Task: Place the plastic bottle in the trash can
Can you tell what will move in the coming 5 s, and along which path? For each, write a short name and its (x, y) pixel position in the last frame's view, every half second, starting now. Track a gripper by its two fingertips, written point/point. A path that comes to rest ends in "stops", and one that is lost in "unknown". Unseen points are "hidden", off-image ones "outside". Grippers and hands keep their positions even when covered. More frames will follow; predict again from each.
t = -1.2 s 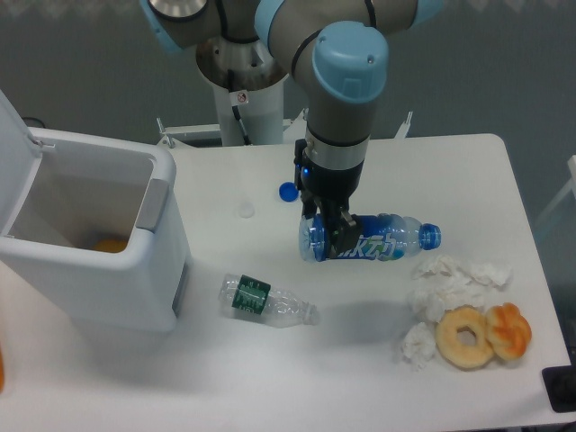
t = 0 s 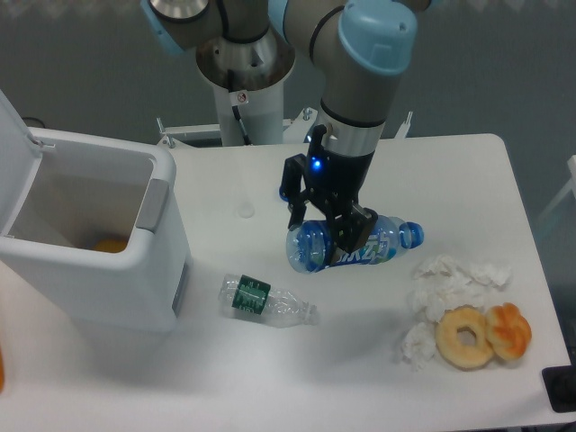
blue plastic bottle: (352, 243) (320, 240) (235, 203) (154, 157) (114, 139) (90, 146) (66, 153) (55, 161) (55, 168) (57, 175) (63, 201)
gripper: (333, 258)/(300, 228) (318, 257)/(271, 233) (253, 212)/(198, 185) (145, 162)/(91, 123) (107, 124)/(53, 81) (56, 129)/(8, 80) (40, 155)/outside (40, 166)/outside (43, 178)/(1, 129) (50, 185)/(9, 137) (58, 190)/(11, 134)

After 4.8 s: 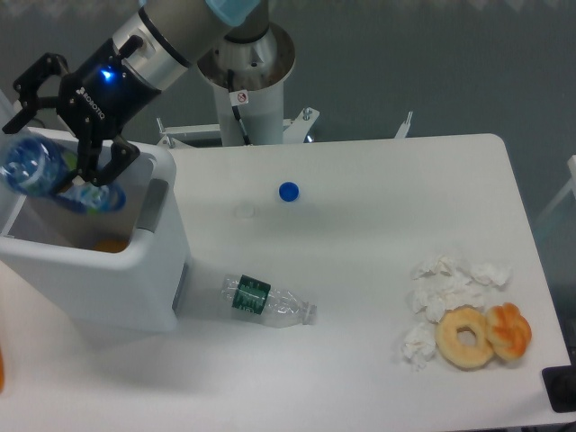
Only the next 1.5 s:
blue plastic bottle: (59, 178) (67, 229) (70, 252) (70, 252)
gripper: (52, 188)/(11, 139) (60, 190)/(10, 132) (118, 198)/(62, 147) (210, 219)/(163, 183)

